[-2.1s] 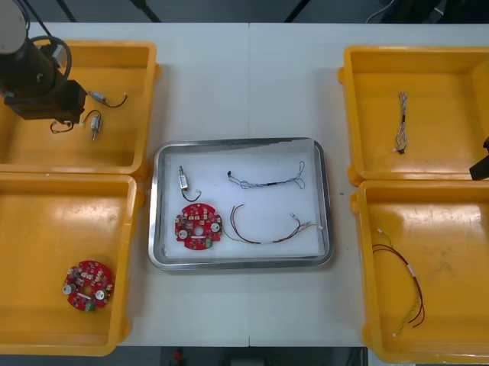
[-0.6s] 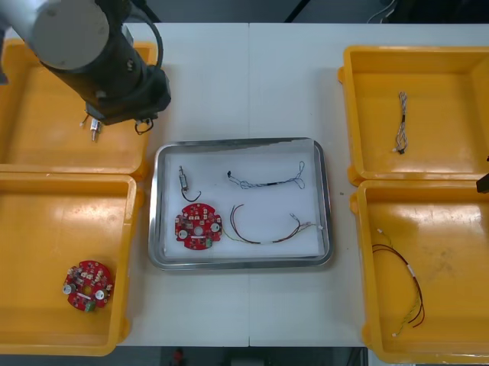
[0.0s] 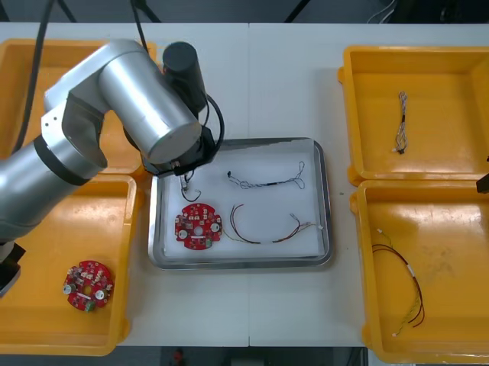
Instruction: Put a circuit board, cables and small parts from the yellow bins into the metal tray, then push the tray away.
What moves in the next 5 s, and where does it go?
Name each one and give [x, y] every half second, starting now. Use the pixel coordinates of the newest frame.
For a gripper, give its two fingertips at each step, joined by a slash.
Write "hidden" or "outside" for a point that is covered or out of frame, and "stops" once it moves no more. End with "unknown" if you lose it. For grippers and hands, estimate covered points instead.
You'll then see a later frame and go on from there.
small silver motor with wire: [187, 168] hidden hidden hidden [199, 181] stops
robot's left gripper: [192, 163]/[186, 165] [205, 181]/[199, 183] [204, 182]/[198, 184] [210, 180]/[194, 186] [217, 174]/[195, 181] [158, 117]/[131, 128] [91, 115]/[60, 117] [51, 115]/[21, 118] [9, 150]/outside [23, 173]/outside [23, 188]/outside
robot's right gripper: [478, 190]/outside [478, 190]/outside [478, 190]/outside [478, 190]/outside [478, 190]/outside [478, 190]/outside [461, 187]/outside [402, 201]/[426, 189] [348, 224]/[359, 200] [289, 240]/[290, 212] [260, 265]/[257, 238]

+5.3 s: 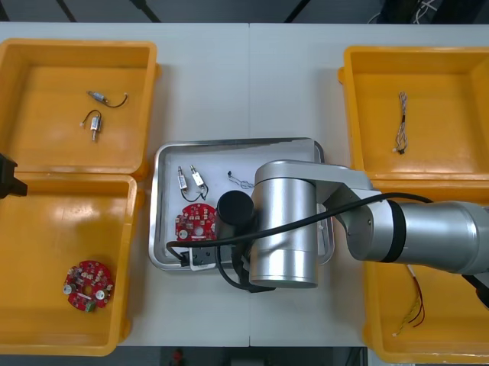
small silver motor with wire: [199, 181] [199, 181] [199, 184] [196, 181] [204, 153] [212, 121] [215, 94] [205, 78] [202, 63] [214, 50] [219, 45]
metal tray: [241, 204] [241, 204] [241, 207] [239, 200] [245, 174] [248, 143] [248, 115] [241, 95] [240, 77] [249, 65] [252, 63]
small silver motor with wire: [185, 185] [185, 185] [185, 187] [181, 186] [189, 156] [198, 123] [201, 95] [192, 80] [189, 66] [201, 53] [206, 48]
round red circuit board: [198, 226] [198, 226] [199, 228] [198, 226] [202, 195] [208, 160] [209, 129] [202, 111] [201, 96] [212, 83] [216, 80]
grey twisted cable: [270, 180] [270, 180] [270, 182] [266, 175] [272, 152] [278, 125] [279, 100] [268, 79] [263, 61] [274, 51] [279, 50]
red, black and yellow cable: [269, 230] [269, 230] [270, 232] [268, 224] [273, 197] [277, 165] [277, 137] hidden hidden hidden hidden
robot's right gripper: [250, 273]/[247, 246] [248, 282]/[245, 255] [247, 272]/[246, 262] [250, 264]/[249, 255] [251, 233]/[251, 226] [252, 198]/[252, 191] [249, 168]/[250, 161] [240, 141]/[240, 135] [242, 124]/[242, 118] [253, 111]/[253, 105] [254, 107]/[254, 102]

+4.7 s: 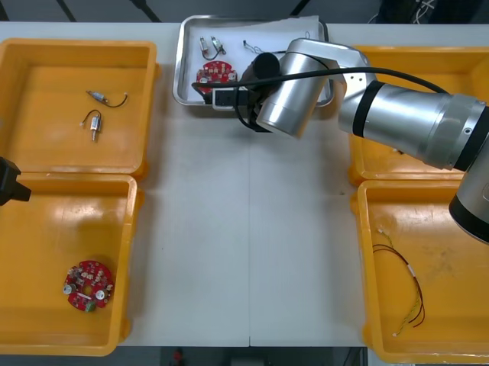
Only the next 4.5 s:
robot's right gripper: [255, 108]/[255, 102] [254, 116]/[255, 96] [244, 128]/[244, 104] [252, 138]/[262, 112] [333, 142]/[352, 123] [421, 145]/[448, 136] [467, 159]/outside [466, 170]/outside [462, 186]/outside [455, 186]/[485, 189]

